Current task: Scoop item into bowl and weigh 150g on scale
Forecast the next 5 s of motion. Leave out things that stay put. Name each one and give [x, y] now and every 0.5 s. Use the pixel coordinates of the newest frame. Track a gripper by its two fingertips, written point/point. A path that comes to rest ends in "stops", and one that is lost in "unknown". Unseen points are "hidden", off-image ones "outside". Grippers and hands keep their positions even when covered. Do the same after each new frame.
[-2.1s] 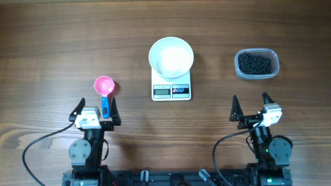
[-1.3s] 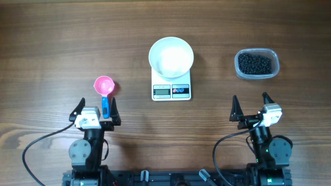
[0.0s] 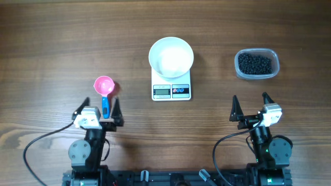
robot's left gripper: [90, 97]/[118, 99] [121, 100]/[140, 124] [98, 97]/[124, 106] [89, 104]/[113, 91] [85, 109]/[104, 95] [87, 106]/[108, 93] [97, 107]/[113, 99] [100, 107]/[113, 100] [100, 103]/[113, 97] [103, 104]/[112, 100] [104, 104]/[112, 101]

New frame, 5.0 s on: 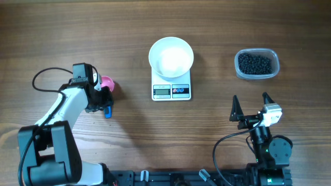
pink scoop with blue handle: [105, 94] [105, 93] [102, 90] [101, 84] [116, 65] [127, 58] [138, 59] [157, 63] [176, 66] [177, 62] [177, 62]
robot's left gripper: [104, 104]/[112, 101] [108, 102]/[111, 100] [110, 100]/[110, 100] [109, 86]/[109, 86] [127, 71]/[127, 71] [142, 64]/[142, 64] [147, 62]/[147, 62] [183, 73]/[183, 73] [190, 71]/[190, 71] [190, 65]/[190, 65] [193, 66]/[193, 66]
robot's right gripper: [235, 96]/[263, 93] [235, 96]/[263, 93] [235, 96]/[263, 93] [235, 96]/[263, 93] [235, 96]/[263, 93] [232, 96]/[256, 92] [234, 101]/[225, 101] [239, 113]/[219, 112] [232, 89]/[223, 92] [213, 98]/[204, 98] [197, 85]/[190, 88]

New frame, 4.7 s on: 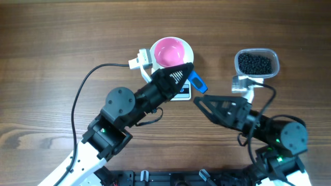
pink scoop with blue handle: [177, 61] [177, 62] [174, 61] [175, 62] [175, 63] [176, 64] [176, 63] [180, 62] [200, 59] [229, 60] [241, 60]
robot's left gripper: [192, 66]/[192, 65] [192, 65]/[192, 65] [188, 64]/[188, 64] [189, 65]/[189, 65] [191, 67]/[191, 67] [191, 67]/[191, 66] [190, 67]/[191, 66] [185, 73]/[196, 63] [176, 87]/[194, 79] [142, 89]/[167, 81] [122, 87]/[150, 78]
robot's right gripper: [203, 97]/[195, 98] [197, 80]/[192, 83] [197, 79]/[193, 82] [195, 77]/[192, 80] [195, 78]/[192, 80] [194, 78]/[192, 80] [193, 79]/[192, 80] [194, 77]/[193, 78] [209, 73]/[210, 74] [244, 70]/[246, 71] [245, 77]/[248, 78]

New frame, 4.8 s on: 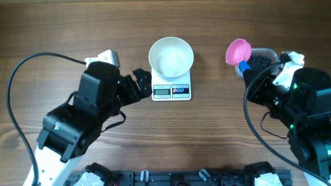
pink scoop with blue handle: [242, 59] [241, 63] [240, 66] [241, 69] [243, 68] [246, 67] [247, 67] [248, 67] [248, 67] [247, 67] [246, 69]
robot's left gripper: [123, 84]/[150, 75] [120, 90]/[149, 83] [123, 96]/[152, 90] [131, 98]/[160, 94] [139, 95]/[167, 90] [138, 106]/[164, 101] [146, 99]/[170, 94] [150, 99]/[174, 95] [150, 96]/[174, 93] [151, 95]/[174, 92] [153, 91]/[177, 90]
robot's right gripper: [246, 72]/[248, 73] [245, 82]/[247, 83] [243, 76]/[245, 77] [246, 82]/[249, 82] [250, 77]/[253, 78] [250, 81]/[253, 81] [250, 81]/[253, 81] [250, 81]/[253, 81] [251, 81]/[254, 81] [251, 80]/[253, 80] [249, 80]/[252, 80]

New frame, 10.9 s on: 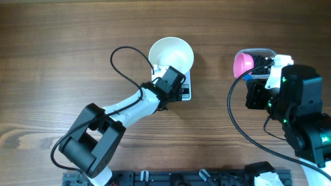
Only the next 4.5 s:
robot's left gripper: [152, 91]/[175, 91] [152, 92]/[175, 91] [152, 91]/[175, 91] [150, 93]/[174, 92] [151, 93]/[174, 92] [150, 93]/[174, 93] [150, 94]/[174, 93] [147, 96]/[171, 96] [148, 87]/[174, 87] [95, 90]/[119, 77]

